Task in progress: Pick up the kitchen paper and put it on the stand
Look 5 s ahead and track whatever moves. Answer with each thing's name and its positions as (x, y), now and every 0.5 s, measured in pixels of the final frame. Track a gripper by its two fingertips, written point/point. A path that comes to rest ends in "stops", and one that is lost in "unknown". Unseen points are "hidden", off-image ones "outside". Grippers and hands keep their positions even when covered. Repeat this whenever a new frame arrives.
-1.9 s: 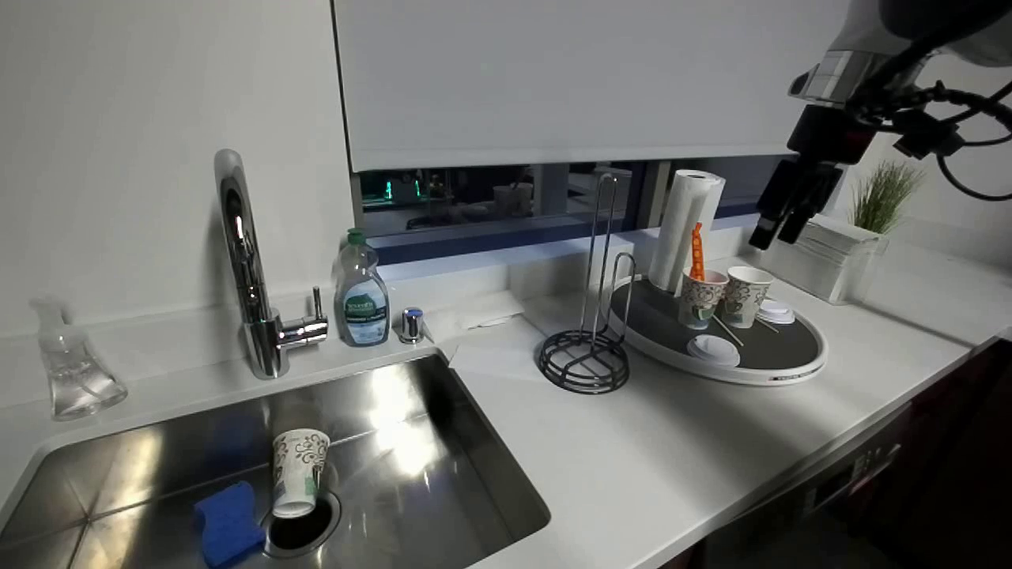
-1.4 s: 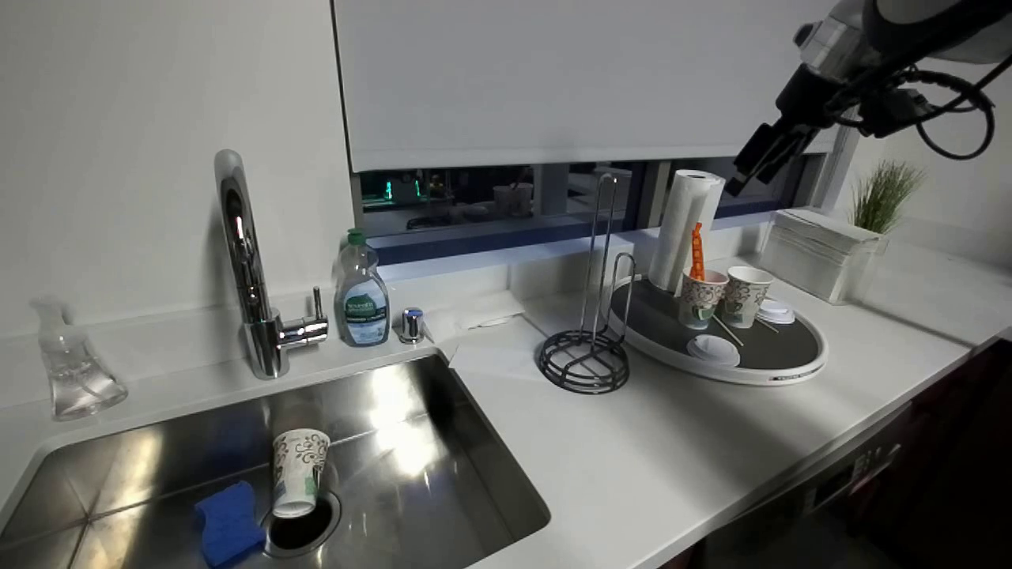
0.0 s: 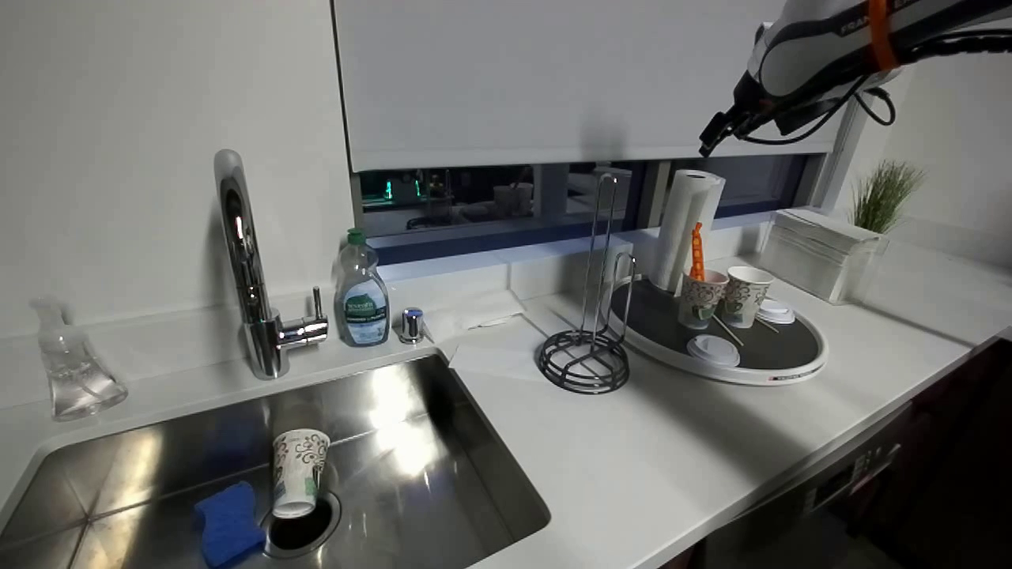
white kitchen paper roll: (685, 231) (685, 231) (685, 231) (685, 231) (685, 229) (686, 227) (686, 225) (683, 157) (680, 80) (674, 17) (659, 13)
gripper: (737, 136)/(706, 154) (714, 150)/(685, 168) (696, 162)/(668, 180) (696, 158)/(667, 174) (694, 169)/(670, 180) (693, 175)/(672, 184) (688, 178)/(682, 180) (712, 91)/(707, 93) outside outside outside

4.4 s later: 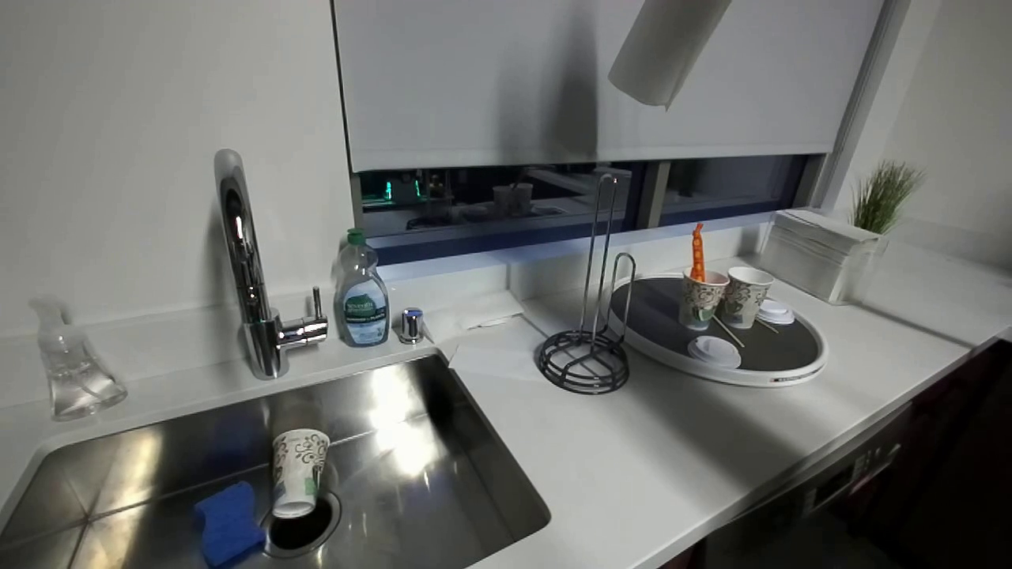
white kitchen paper roll: (677, 17) (662, 13) (659, 17) (659, 27) (659, 40) (658, 46) (650, 60) (642, 66) (637, 60) (636, 68) (629, 92)

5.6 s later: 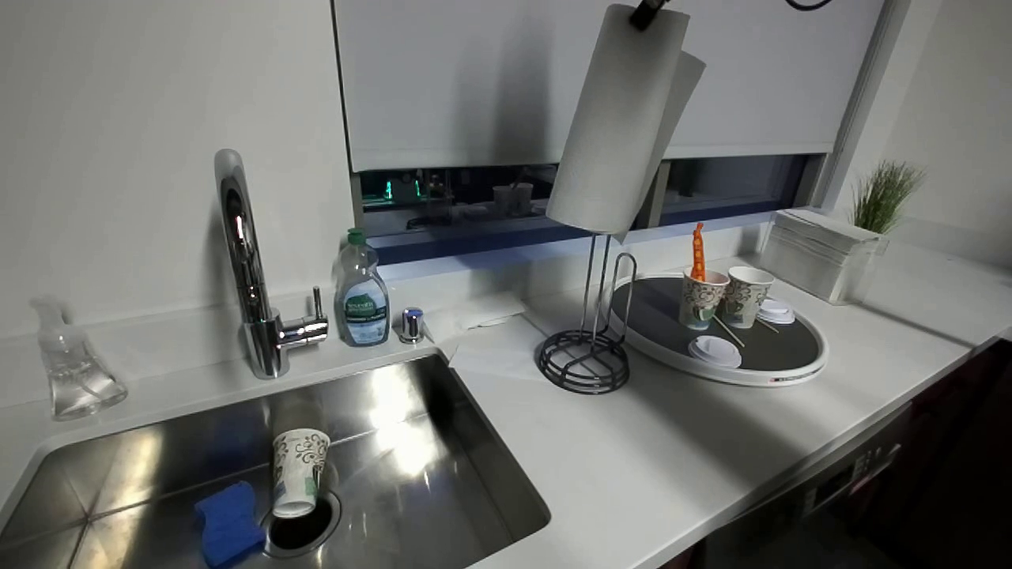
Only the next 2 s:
white kitchen paper roll: (620, 120) (613, 178) (606, 236) (609, 273) (610, 273)
gripper: (640, 27)/(639, 27) (635, 84)/(635, 84) (613, 159)/(612, 160) (606, 174)/(599, 177) (646, 30)/(631, 32)

